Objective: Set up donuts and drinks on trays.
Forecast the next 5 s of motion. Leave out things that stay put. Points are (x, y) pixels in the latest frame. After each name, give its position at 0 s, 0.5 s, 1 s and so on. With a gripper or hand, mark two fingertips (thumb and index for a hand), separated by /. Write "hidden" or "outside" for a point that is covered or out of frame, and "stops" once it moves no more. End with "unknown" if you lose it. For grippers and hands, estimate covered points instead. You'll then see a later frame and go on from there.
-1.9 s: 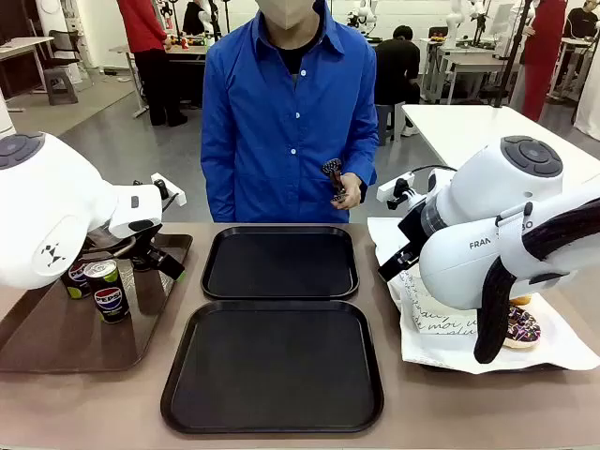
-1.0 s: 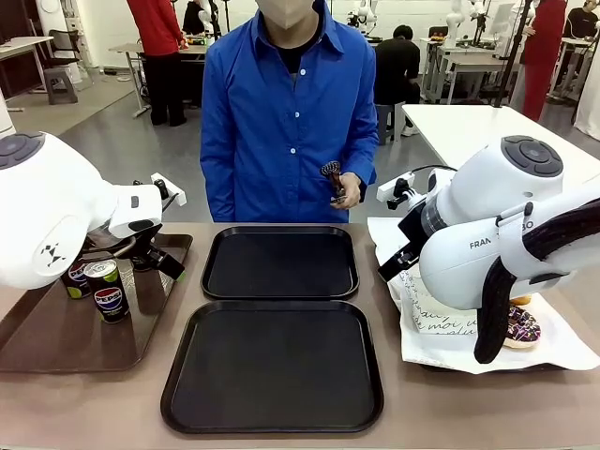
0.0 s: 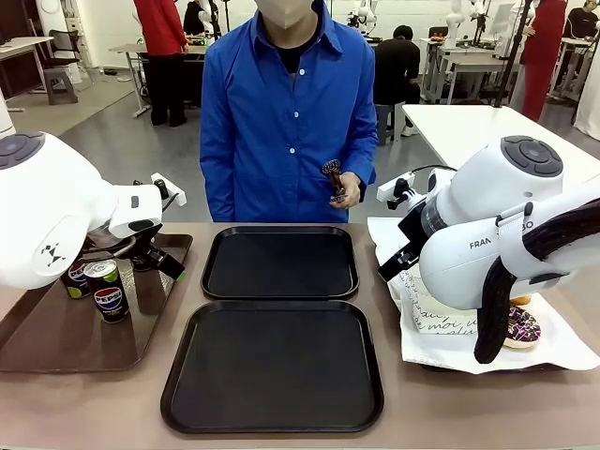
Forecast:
yellow-iced donut: hidden hidden (477, 256) (477, 256) (477, 256) (477, 256) (477, 256) (477, 256) (477, 256) (472, 256) (473, 241)
metal tongs: (335, 181) (335, 182) (335, 182) (333, 182) (332, 181) (332, 181) (335, 182) (397, 191) (496, 205) (517, 219) (502, 218)
hand on the left: outside outside outside outside outside outside outside outside outside (239, 226)/(232, 234) (285, 198)/(281, 207)
hand on the right: (339, 188)/(331, 203) (339, 188)/(330, 203) (338, 188)/(329, 203) (337, 188)/(329, 204) (337, 188)/(330, 204) (337, 188)/(331, 204) (342, 186)/(335, 204) (403, 185)/(410, 202) (497, 194)/(515, 208) (518, 205)/(528, 227) (507, 201)/(523, 213)
robot's left gripper: (180, 277)/(150, 257) (177, 264)/(147, 242) (97, 253)/(67, 227) (96, 253)/(66, 226) (55, 248)/(32, 258) outside outside outside outside outside outside
robot's right gripper: (415, 255)/(384, 276) (416, 245)/(385, 268) (468, 228)/(430, 249) (471, 228)/(432, 248) (535, 240)/(516, 213) outside outside outside stops

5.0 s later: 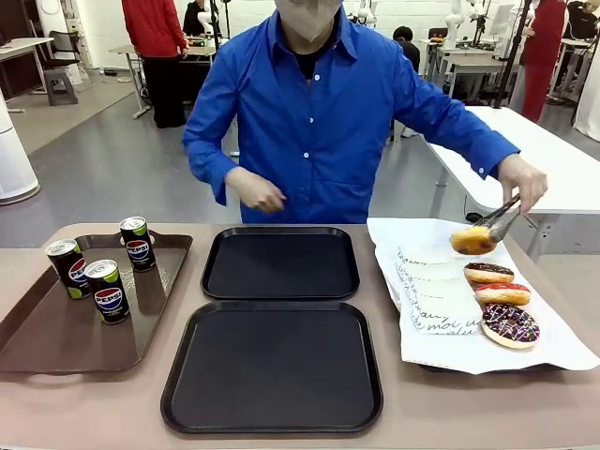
yellow-iced donut: (473, 241) (461, 201) (427, 168) (298, 188) (288, 209) (302, 238) (325, 261) (325, 266) stops
white paper donut holder: (427, 262) (426, 262) (389, 234) (283, 227) (284, 231) (303, 251) (324, 272) stops
metal tongs: (502, 218) (464, 201) (427, 183) (333, 189) (333, 182) (352, 175) (368, 172) (357, 172) (345, 170) (338, 171) (341, 173)
hand on the left: (285, 198)/(281, 207) (368, 233)/(369, 245) (368, 226)/(370, 243) (270, 208)/(265, 224) (266, 210)/(265, 227) (283, 230)/(285, 246) (289, 233)/(288, 247) (244, 224)/(238, 233) outside outside outside
hand on the right: (507, 201)/(523, 213) (456, 191)/(465, 207) (423, 191)/(427, 203) (352, 183)/(351, 199) (349, 185)/(347, 201) (353, 181)/(351, 201) (357, 176)/(355, 199) (347, 176)/(344, 199) (335, 174)/(330, 196) (328, 174)/(322, 194) (330, 175)/(323, 195)
robot's left gripper: outside outside (92, 197)/(37, 203) (130, 230)/(80, 233) (126, 226)/(77, 230) (125, 238)/(76, 237) (122, 258)/(71, 256) (127, 267)/(77, 268) (130, 275)/(81, 276) (130, 281)/(81, 282) (128, 285)/(84, 286)

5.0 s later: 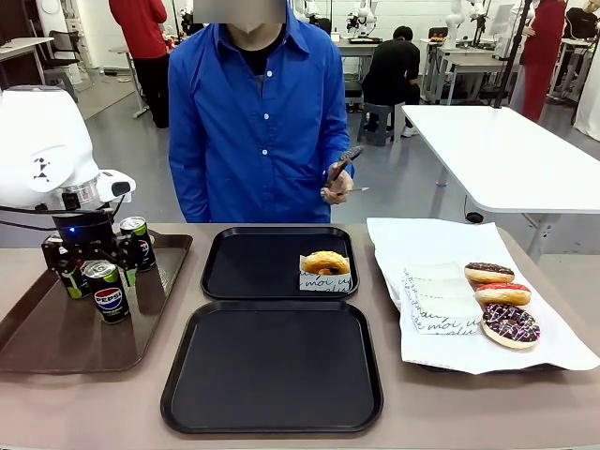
Pepsi can: (108, 292) (109, 292) (96, 280) (67, 262) (57, 259) (117, 221) (196, 213) (144, 249) (49, 286) stops
chocolate-iced donut: (489, 275) (489, 275) (489, 275) (490, 273) (490, 266) (486, 220) (454, 179) (447, 168) (404, 147) (327, 176) (267, 204)
white paper donut holder: (435, 278) (435, 278) (435, 278) (435, 278) (435, 278) (435, 278) (435, 278) (434, 272) (324, 194) (291, 208) (266, 223)
metal tongs: (341, 173) (406, 180) (489, 206) (538, 233) (528, 225) (490, 203) (448, 188) (442, 183) (415, 172) (361, 184) (317, 196)
hand on the left: outside outside outside outside (232, 224)/(223, 232) (259, 199)/(256, 211) (378, 220)/(382, 233) (413, 250)/(412, 265) (301, 186)/(302, 202) (273, 190)/(271, 207) (253, 196)/(247, 211)
hand on the right: (330, 175)/(323, 195) (402, 182)/(407, 199) (489, 203)/(494, 222) (537, 226)/(542, 247) (528, 214)/(538, 234) (483, 193)/(495, 207) (436, 180)/(443, 196) (428, 178)/(437, 194) (417, 175)/(419, 192) (364, 185)/(366, 196) (320, 193)/(322, 201)
robot's left gripper: (128, 285)/(84, 286) (120, 288)/(97, 289) (122, 283)/(92, 284) (85, 255)/(50, 254) (75, 256)/(38, 255) (128, 214)/(95, 211) (209, 209)/(182, 208) (164, 245)/(136, 243) (65, 280)/(33, 278) stops

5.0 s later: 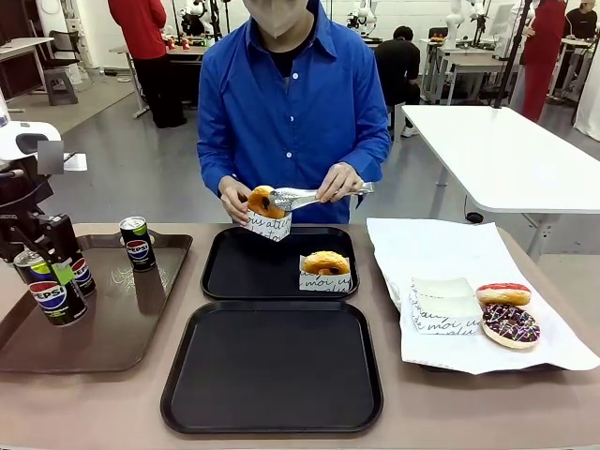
Pepsi can: (50, 288) (73, 274) (159, 248) (31, 311) (24, 302) (119, 248) (201, 232) (218, 246) (222, 257) stops
chocolate-iced donut: (267, 204) (267, 215) (315, 285) (332, 362) (336, 378) stops
white paper donut holder: (266, 223) (266, 229) (312, 304) (330, 374) (334, 388) stops
metal tongs: (317, 196) (335, 175) (361, 171) (368, 169) (359, 171) (344, 166) (340, 166) (367, 174) (469, 205) (548, 232) (551, 256)
hand on the left: (253, 196)/(247, 211) (252, 203)/(247, 218) (288, 278)/(289, 300) (296, 343)/(287, 380) (247, 261)/(239, 280) (215, 222)/(208, 228) outside outside outside outside outside
hand on the right: (320, 193)/(322, 201) (342, 185)/(337, 201) (352, 175)/(348, 199) (359, 172)/(356, 196) (349, 174)/(346, 198) (333, 170)/(329, 195) (330, 170)/(327, 193) (359, 179)/(363, 198) (465, 196)/(488, 214) (542, 221)/(562, 242) (549, 248)/(556, 271)
robot's left gripper: (66, 281)/(35, 280) (90, 269)/(62, 265) (169, 248)/(145, 244) (16, 319)/outside (14, 314)/outside (130, 245)/(110, 236) (217, 229)/(196, 221) (230, 249)/(209, 242) (237, 257)/(212, 248) (236, 242)/(201, 229) (190, 255)/(150, 244)

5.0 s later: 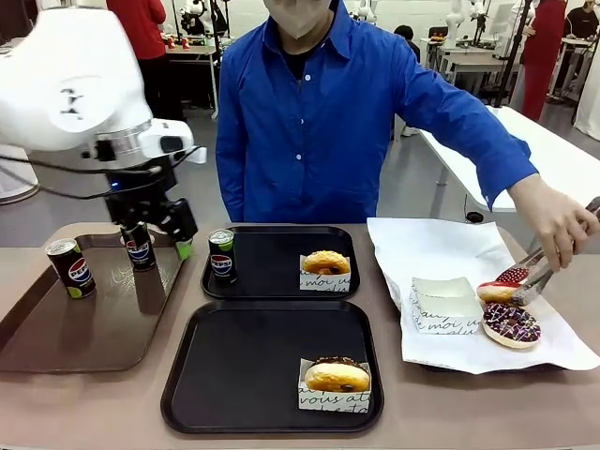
red-iced donut: (503, 293) (483, 256) (463, 218) (452, 188) (455, 172) (450, 163) (405, 158) (337, 156) (291, 189) (283, 209) (306, 224)
white paper donut holder: (442, 296) (442, 296) (442, 296) (442, 296) (440, 296) (415, 285) (313, 236) (273, 214) (274, 219) (284, 223) (307, 235)
metal tongs: (551, 256) (520, 228) (469, 210) (431, 198) (433, 188) (429, 182) (399, 183) (358, 180) (335, 190) (349, 184) (367, 173)
hand on the left: outside outside outside (270, 201)/(265, 213) (373, 217)/(368, 233) (396, 264)/(391, 277) (299, 217)/(293, 232) (259, 197)/(255, 212) (258, 197)/(256, 211) (265, 203)/(266, 217) (285, 220)/(285, 233)
hand on the right: (549, 248)/(556, 271) (518, 216)/(534, 231) (461, 202)/(473, 216) (416, 198)/(422, 213) (417, 188)/(423, 203) (412, 185)/(418, 200) (390, 185)/(389, 200) (360, 179)/(357, 194) (339, 188)/(340, 198) (352, 186)/(351, 200) (365, 178)/(363, 197)
robot's left gripper: (190, 255)/(150, 244) (195, 256)/(155, 245) (189, 243)/(149, 234) (98, 222)/(52, 223) (83, 220)/(37, 224) (85, 220)/(37, 221) (85, 225)/(37, 226) (84, 238)/(38, 242) (89, 248)/(45, 252) (89, 254)/(45, 258) (78, 264)/(64, 265)

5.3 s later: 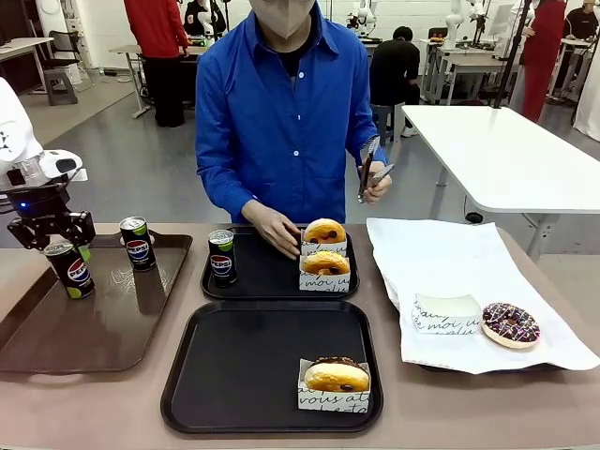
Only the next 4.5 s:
Pepsi can: (69, 269) (67, 267) (34, 265) (11, 266) (29, 265) (73, 254) (161, 242) (221, 254) (144, 289) (105, 303)
white paper donut holder: (447, 315) (447, 315) (447, 315) (447, 315) (447, 315) (447, 315) (431, 310) (346, 282) (307, 255) (295, 242)
metal tongs: (372, 171) (355, 172) (342, 169) (341, 169) (361, 172) (389, 174) (415, 182) (451, 217) (480, 257) (488, 274)
hand on the left: (300, 233)/(298, 246) (224, 222)/(219, 229) outside outside (281, 217)/(278, 228) (385, 257)/(378, 269) (417, 310)/(410, 325) (320, 258)/(324, 284) (288, 232)/(286, 255) (278, 222)/(276, 243)
hand on the right: (365, 173)/(365, 195) (348, 174)/(348, 196) (337, 173)/(337, 195) (335, 172)/(336, 195) (351, 174)/(353, 197) (377, 176)/(378, 197) (390, 176)/(399, 196) (426, 200)/(445, 217) (457, 239)/(475, 254) (468, 258)/(485, 272)
robot's left gripper: (83, 259)/(60, 261) (83, 257)/(57, 260) (54, 248)/(24, 251) (20, 247)/outside (27, 252)/outside (97, 246)/(69, 239) (185, 239)/(164, 224) (239, 254)/(220, 239) (194, 285)/(175, 266) (124, 303)/(102, 285)

